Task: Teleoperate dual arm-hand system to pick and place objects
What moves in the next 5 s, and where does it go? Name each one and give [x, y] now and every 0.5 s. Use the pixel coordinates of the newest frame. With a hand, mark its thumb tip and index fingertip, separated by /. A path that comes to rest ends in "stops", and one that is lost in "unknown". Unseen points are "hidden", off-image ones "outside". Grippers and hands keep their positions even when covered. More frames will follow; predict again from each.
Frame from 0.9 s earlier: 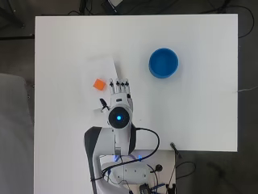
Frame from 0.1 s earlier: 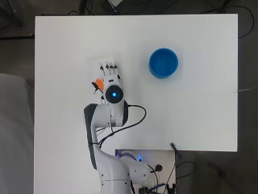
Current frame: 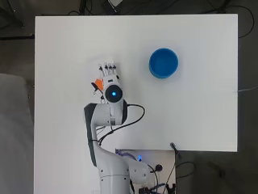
orange cube: [100, 84] [98, 86] [103, 86] [131, 72] [158, 57] [166, 58] [168, 61] [164, 62] [160, 56] hidden hidden
white robot hand: [92, 83]/[100, 64] [90, 94]/[95, 77] [98, 90]/[102, 78] [125, 75]/[132, 61] [153, 59]/[161, 44] [160, 60]/[169, 46] [162, 64]/[172, 52] [159, 64]/[168, 54] [156, 59]/[161, 49] [158, 59]/[164, 45] [154, 56]/[160, 38]

